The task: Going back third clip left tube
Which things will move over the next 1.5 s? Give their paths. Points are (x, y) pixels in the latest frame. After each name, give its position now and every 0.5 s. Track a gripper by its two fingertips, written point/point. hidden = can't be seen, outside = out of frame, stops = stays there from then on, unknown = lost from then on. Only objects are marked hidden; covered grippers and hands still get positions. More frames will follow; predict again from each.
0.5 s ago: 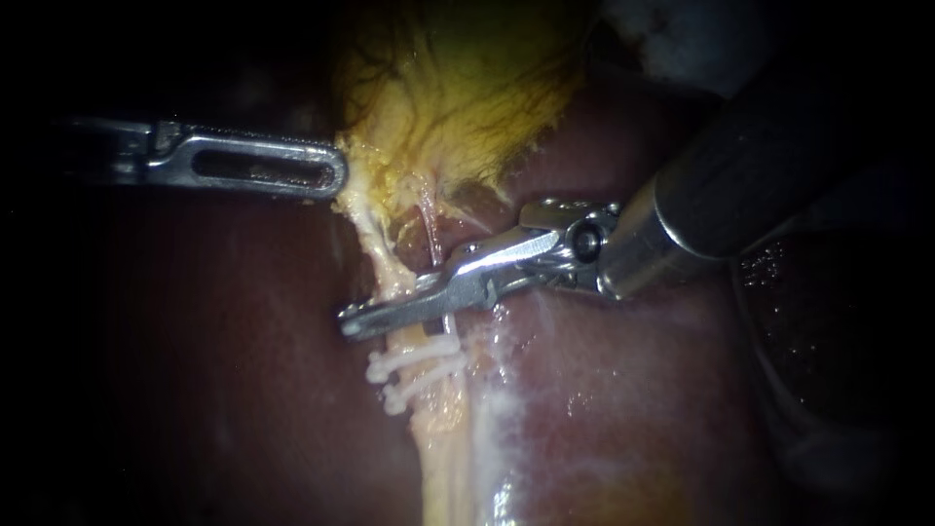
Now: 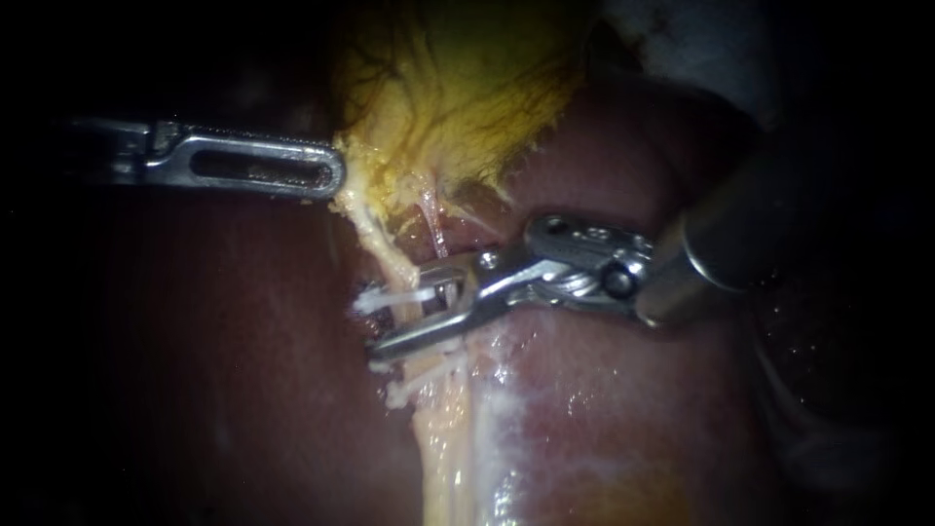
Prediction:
left gripper: (343, 175)/(342, 162) (340, 175)/(339, 161) (361, 178)/(359, 164) (381, 181)/(378, 168)
right gripper: (365, 289)/(371, 354) (492, 243)/(495, 338) (536, 251)/(541, 348) (580, 259)/(586, 359)

